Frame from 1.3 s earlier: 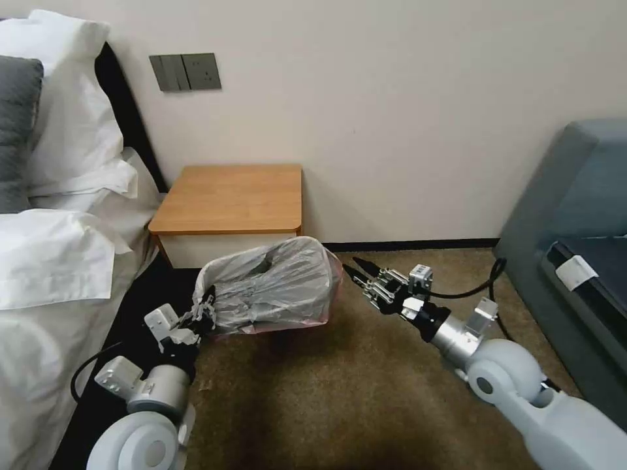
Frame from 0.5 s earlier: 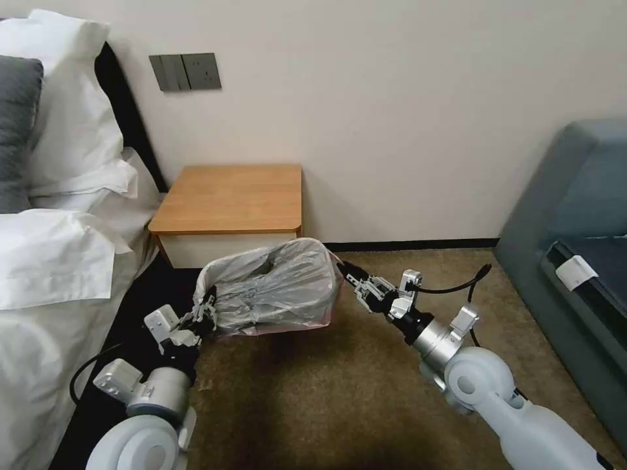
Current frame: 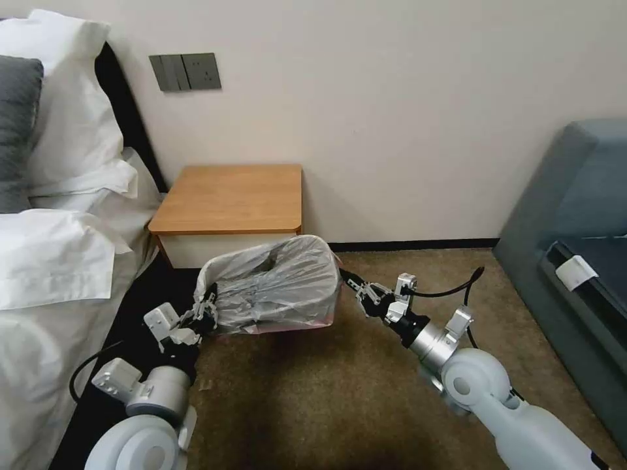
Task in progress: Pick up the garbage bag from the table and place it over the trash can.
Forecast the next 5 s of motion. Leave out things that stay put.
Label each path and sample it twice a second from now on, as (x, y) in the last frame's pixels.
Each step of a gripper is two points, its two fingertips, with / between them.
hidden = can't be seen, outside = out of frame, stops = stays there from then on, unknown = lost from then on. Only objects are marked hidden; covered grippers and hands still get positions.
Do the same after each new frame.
translucent garbage bag: (269, 287) (268, 288) (267, 289) (267, 293) (269, 307) (272, 312) (274, 314) (278, 314) (280, 314) (283, 317) (299, 340)
pale green trash can: (268, 286) (268, 287) (267, 289) (267, 294) (272, 310) (274, 315) (277, 316) (281, 316) (283, 316) (285, 321) (298, 347)
robot's left gripper: (210, 286)/(213, 284) (224, 286)/(227, 284) (225, 285)/(228, 282) (210, 288)/(213, 286) (215, 296)/(220, 295) (219, 294)/(223, 293) (224, 294)/(229, 294) (227, 293)/(232, 293) (228, 294)/(233, 294) (230, 303)/(234, 302) (243, 324)/(247, 323)
robot's right gripper: (341, 271)/(341, 271) (342, 278)/(342, 279) (348, 283)/(348, 283) (374, 291)/(362, 300) (339, 273)/(324, 295) (294, 299)/(294, 299) (274, 310)/(274, 310) (272, 320)/(272, 320) (268, 314)/(268, 314) (297, 300)/(297, 301) (361, 252)/(343, 263)

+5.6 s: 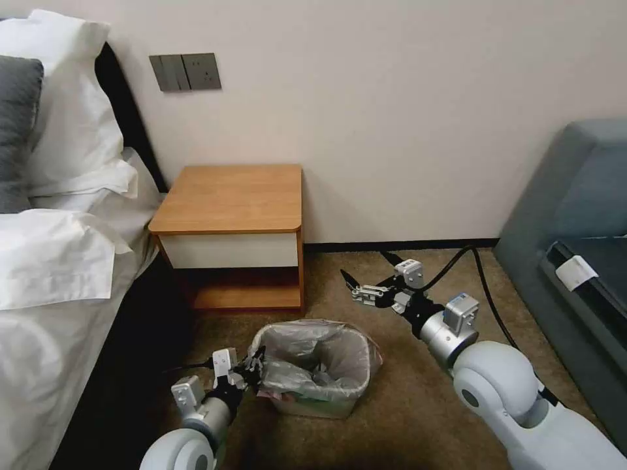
translucent garbage bag: (315, 359) (311, 356) (306, 353) (303, 352) (302, 350) stops
robot's left gripper: (260, 347)/(263, 346) (255, 346)/(259, 345) (244, 350)/(266, 343) (234, 346)/(269, 336) (239, 339)/(273, 331) (224, 332)/(261, 328) (232, 335)/(270, 335) (235, 326)/(273, 330) (240, 325)/(275, 327) stops
robot's right gripper: (382, 253)/(344, 271) (382, 253)/(344, 271) (383, 260)/(345, 277) (384, 280)/(344, 291) (379, 282)/(340, 294) (372, 283)/(333, 295) (368, 280)/(329, 294) (350, 283)/(314, 306) (316, 278)/(291, 307) (281, 272)/(264, 305) (268, 275)/(264, 312)

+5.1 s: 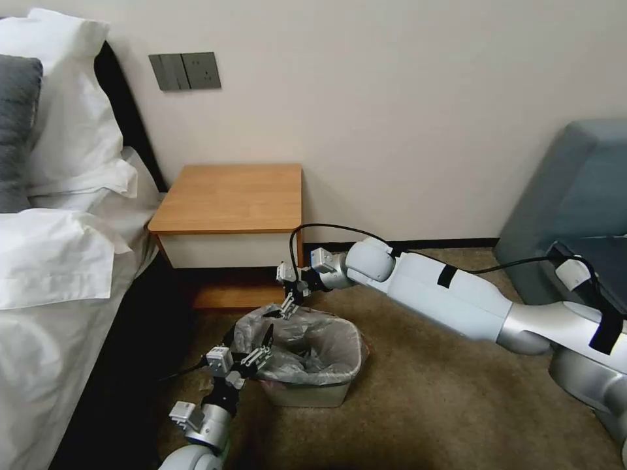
robot's left gripper: (237, 324)/(272, 325) (239, 325)/(273, 326) (232, 325)/(267, 325) (222, 326)/(259, 323) (215, 318)/(252, 313) (208, 298)/(244, 292) (209, 288)/(245, 286) (209, 298)/(247, 299) stops
robot's right gripper: (267, 276)/(265, 314) (265, 278)/(263, 315) (274, 278)/(270, 313) (282, 281)/(278, 316) (280, 269)/(271, 304) (332, 239)/(302, 261) (409, 278)/(363, 283) (426, 294)/(379, 294) stops

